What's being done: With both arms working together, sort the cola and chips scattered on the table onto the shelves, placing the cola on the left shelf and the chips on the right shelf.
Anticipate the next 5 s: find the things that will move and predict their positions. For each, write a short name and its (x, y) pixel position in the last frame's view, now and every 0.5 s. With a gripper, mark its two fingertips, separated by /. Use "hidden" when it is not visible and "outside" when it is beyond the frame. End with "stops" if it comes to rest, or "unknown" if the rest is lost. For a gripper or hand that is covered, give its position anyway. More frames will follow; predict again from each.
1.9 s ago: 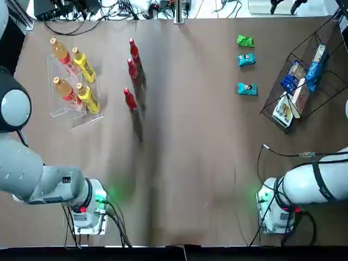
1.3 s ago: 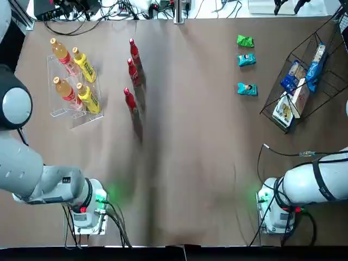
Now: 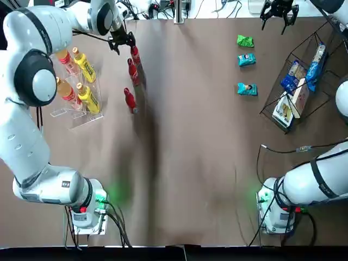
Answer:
red cola bottle: (135, 53) (135, 53) (135, 53) (135, 53) (135, 53) (135, 53) (135, 53) (134, 51) (114, 46) (76, 39) (65, 50)
teal chip bag: (247, 89) (247, 89) (247, 89) (247, 89) (247, 89) (247, 89) (246, 86) (252, 67) (277, 45) (319, 37) (324, 45)
left gripper: (119, 55)/(134, 51) (123, 49)/(135, 46) (124, 48)/(136, 45) (126, 48)/(136, 45) (127, 47)/(136, 45) (129, 47)/(137, 45) (130, 44)/(135, 42) (129, 43)/(134, 41) (109, 33)/(114, 31) (68, 21)/(74, 20) (57, 32)/(63, 32)
right gripper: (262, 30)/(282, 34) (257, 34)/(271, 43) (254, 49)/(265, 57) (251, 64)/(260, 72) (248, 79)/(255, 86) (248, 84)/(252, 89) (249, 83)/(250, 85) (252, 61)/(254, 63) (277, 36)/(279, 37) (319, 27)/(322, 28) (323, 34)/(330, 34)

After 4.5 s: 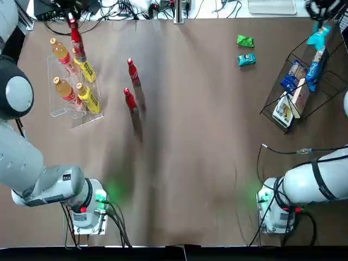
red cola bottle: (77, 39) (66, 49) (55, 59) (46, 71) (46, 86) (46, 90) (48, 92) (48, 93) stops
teal chip bag: (319, 37) (323, 45) (328, 53) (332, 59) (332, 59) (332, 59) hidden hidden hidden hidden (332, 59)
teal chip bag: (246, 60) (246, 60) (246, 60) (246, 60) (246, 60) (246, 60) (246, 60) (246, 60) (246, 58) (249, 55) (285, 29)
left gripper: (69, 21)/(75, 20) (57, 32)/(64, 31) (46, 43)/(53, 43) (36, 55)/(44, 56) (35, 71)/(43, 72) (35, 76)/(42, 76) (37, 78)/(44, 79) (35, 78)/(46, 79) (50, 59)/(65, 60) (67, 42)/(85, 43) (103, 51)/(120, 52)
right gripper: (319, 27)/(321, 27) (322, 34)/(329, 34) (326, 41)/(337, 40) (323, 43)/(338, 43) (294, 32)/(307, 33) (260, 35)/(270, 41) (246, 43)/(252, 49) (243, 57)/(248, 62) (244, 57)/(248, 61) (248, 55)/(250, 58) (285, 24)/(289, 25)

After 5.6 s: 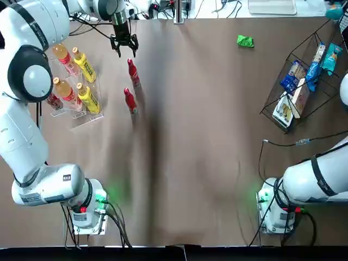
red cola bottle: (133, 73) (133, 73) (133, 73) (133, 73) (133, 72) (121, 62) (87, 55) (61, 57) (47, 64) (45, 72) (45, 76)
teal chip bag: (332, 59) (332, 59) (332, 59) (329, 63) (326, 64) (324, 63) (328, 67) (328, 67) hidden hidden hidden
teal chip bag: (335, 12) hidden (346, 39) (342, 43) (340, 44) (339, 43) (341, 47) (341, 47) (341, 47) hidden (341, 47)
left gripper: (120, 57)/(135, 57) (125, 60)/(136, 60) (126, 64)/(135, 63) (126, 66)/(134, 65) (126, 65)/(132, 64) (114, 54)/(120, 52) (77, 44)/(83, 42) (47, 44)/(53, 42) (32, 51)/(39, 51) (31, 62)/(37, 61) (31, 67)/(39, 66)
right gripper: (335, 5)/(339, 6) outside (344, 35)/(347, 36) (339, 37)/(344, 37) (333, 40)/(345, 38) (330, 38)/(347, 38) (329, 32)/(345, 33) (309, 17)/(325, 18) (276, 24)/(287, 29) (253, 28)/(259, 37) (249, 36)/(253, 43)

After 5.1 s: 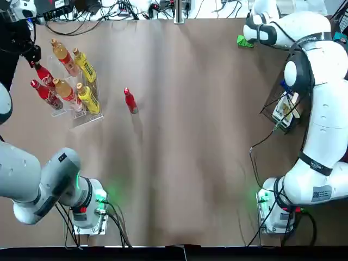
red cola bottle: (130, 101) (130, 101) (130, 101) (130, 101) (130, 101) (130, 101) (130, 101) (130, 101) (130, 101) (130, 98) (122, 78)
green chip bag: (245, 41) (245, 41) (245, 41) (246, 40) (250, 35) (279, 23) (326, 12) hidden hidden (346, 24) (345, 24)
left gripper: (32, 67)/(40, 67) (41, 47)/(56, 51) (76, 48)/(94, 53) (109, 75)/(125, 79) (115, 95)/(130, 95) (120, 94)/(135, 98) (122, 94)/(134, 96) (121, 95)/(131, 96) (123, 95)/(129, 96) (123, 91)/(129, 91) (115, 73)/(121, 73)
right gripper: (249, 37)/(253, 44) (247, 37)/(250, 45) (246, 39)/(248, 43) (246, 39)/(248, 41) (250, 33)/(252, 35) (282, 18)/(285, 19) (328, 4)/(331, 6) outside outside outside (323, 11)/(338, 13)

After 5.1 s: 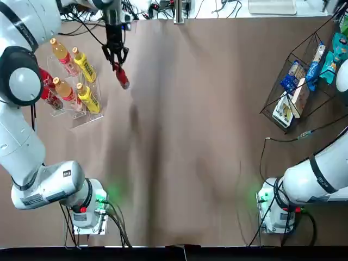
red cola bottle: (121, 76) (105, 64) (87, 52) (65, 51) (55, 46) (46, 40) (38, 36) (42, 48) (43, 55) (45, 56) (47, 57)
left gripper: (114, 70)/(120, 70) (96, 58)/(103, 58) (76, 45)/(83, 45) (51, 41)/(58, 44) (41, 34)/(47, 37) (32, 27)/(37, 30) (25, 23)/(29, 25) (29, 34)/(32, 37) (30, 41)/(32, 45) (43, 35)/(48, 44) (55, 28)/(65, 42)
right gripper: (323, 11)/(338, 13) (289, 6)/(306, 8) (273, 11)/(294, 12) (278, 8)/(298, 10) (285, 15)/(305, 17) (291, 23)/(312, 26) (297, 30)/(319, 32) (300, 25)/(323, 26) (300, 23)/(322, 24) stops

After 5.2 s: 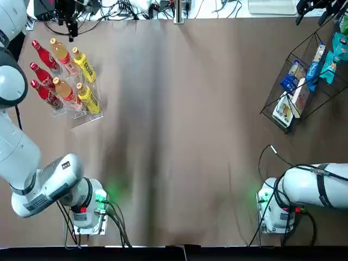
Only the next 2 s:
left gripper: (60, 25)/(71, 41) (68, 24)/(83, 34) (72, 21)/(91, 25) (56, 17)/(77, 20) (58, 17)/(78, 22)

